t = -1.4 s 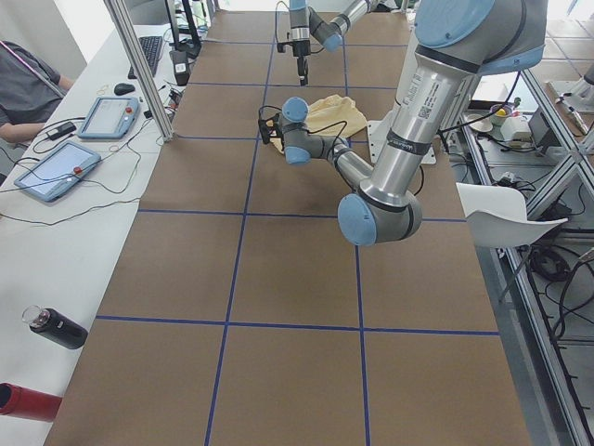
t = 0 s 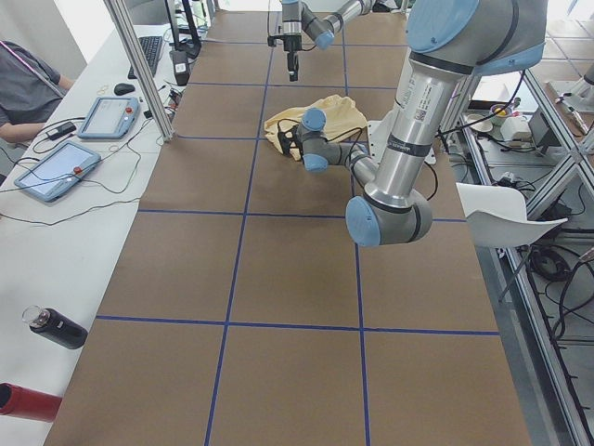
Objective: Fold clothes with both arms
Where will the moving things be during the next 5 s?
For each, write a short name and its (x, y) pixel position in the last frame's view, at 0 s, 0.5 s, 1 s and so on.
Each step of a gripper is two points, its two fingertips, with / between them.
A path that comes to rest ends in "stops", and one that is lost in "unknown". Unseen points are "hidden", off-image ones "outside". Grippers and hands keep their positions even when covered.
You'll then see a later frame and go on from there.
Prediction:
pale yellow shirt: (317, 124) (317, 124) (317, 124) (317, 124) (314, 125) (309, 128) (299, 133) (286, 140) (279, 143) (272, 147) (269, 149)
robot's left gripper: (301, 159)/(295, 140) (301, 159)/(295, 141) (300, 158)/(295, 142) (299, 155)/(295, 144) (294, 147)/(294, 147) (284, 146)/(284, 145) (268, 152)/(268, 151) (242, 152)/(242, 152) (224, 152)/(224, 152) (214, 157)/(211, 149) (216, 165)/(209, 144)

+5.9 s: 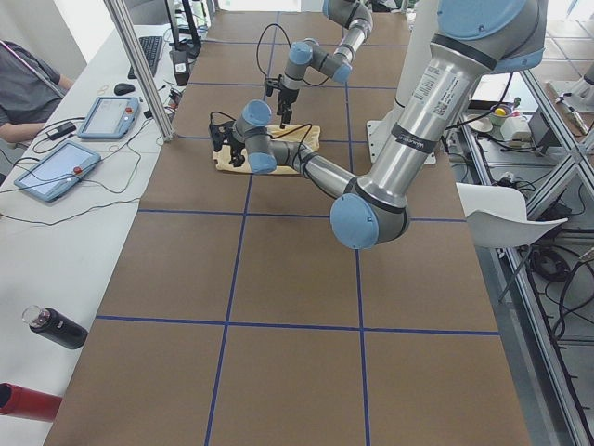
robot's right gripper: (281, 128)/(278, 116) (281, 135)/(277, 122) (280, 134)/(278, 127) (279, 133)/(278, 128) (278, 132)/(277, 128) (277, 131)/(277, 129) (276, 130)/(276, 130) (277, 127)/(277, 127) (279, 120)/(279, 120) (277, 121)/(275, 111) (276, 117)/(276, 106)

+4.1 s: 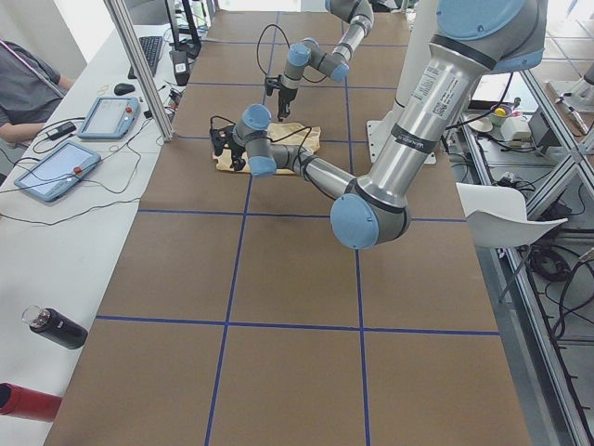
robot's left gripper: (232, 166)/(225, 144) (232, 166)/(226, 144) (246, 160)/(241, 138) (275, 161)/(268, 139) (300, 169)/(291, 149) (305, 174)/(296, 155) (308, 173)/(300, 156) (308, 171)/(302, 158) (306, 167)/(304, 162) (305, 162)/(304, 161) (305, 161)/(305, 160)
robot's right gripper: (280, 120)/(279, 119) (275, 120)/(273, 108) (279, 115)/(279, 105) (289, 107)/(292, 100) (294, 105)/(297, 98) (295, 105)/(298, 98) (295, 105)/(298, 98) (295, 105)/(298, 98) (296, 106)/(300, 99) (305, 114)/(309, 107) (306, 129)/(311, 120)

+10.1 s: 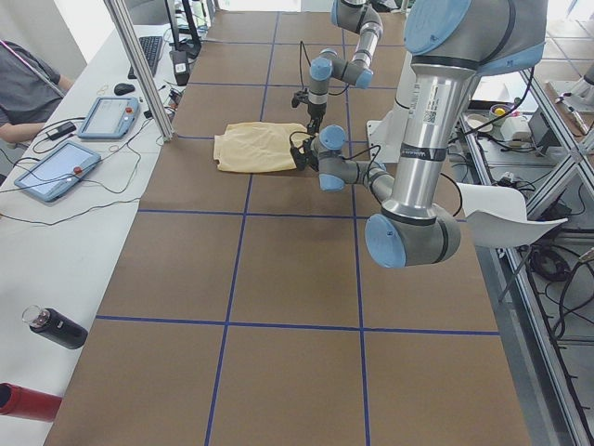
pale yellow shirt: (266, 147) (267, 147) (268, 147) (274, 146) (284, 145) (300, 145) (301, 145) (302, 144) (300, 144) (295, 145) (290, 146)
robot's left gripper: (306, 160)/(306, 159) (307, 160)/(306, 159) (307, 159)/(306, 158) (308, 157)/(308, 156) (327, 149)/(326, 148) (351, 138)/(350, 137) (353, 141)/(353, 140) (351, 141)/(350, 141) (338, 142)/(337, 141) (322, 142)/(321, 141) (306, 140)/(306, 139)
robot's right gripper: (312, 140)/(316, 133) (313, 138)/(314, 137) (314, 136)/(315, 135) (319, 129)/(319, 128) (325, 123)/(325, 122) (338, 121)/(338, 120) (340, 117)/(340, 116) (329, 112)/(329, 111) (319, 107)/(320, 106) (306, 106)/(306, 106) (292, 109)/(292, 109)

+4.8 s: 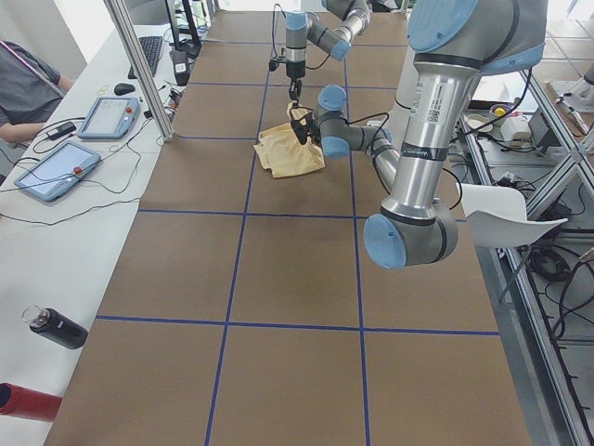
robot's left gripper: (312, 141)/(312, 140) (294, 142)/(294, 142) (284, 149)/(283, 148) (280, 155)/(279, 154) (278, 157)/(277, 156) (276, 157)/(275, 155) (273, 165)/(266, 153) (271, 166)/(261, 147) (266, 173)/(259, 152) (246, 195)/(246, 173) (223, 210)/(228, 188)
robot's right gripper: (296, 108)/(296, 108) (285, 113)/(285, 112) (275, 117)/(276, 116) (270, 119)/(270, 119) (268, 121)/(269, 120) (263, 126)/(268, 120) (260, 123)/(267, 115) (261, 121)/(268, 113) (258, 108)/(265, 98) (254, 80)/(257, 69) (253, 56)/(254, 46)

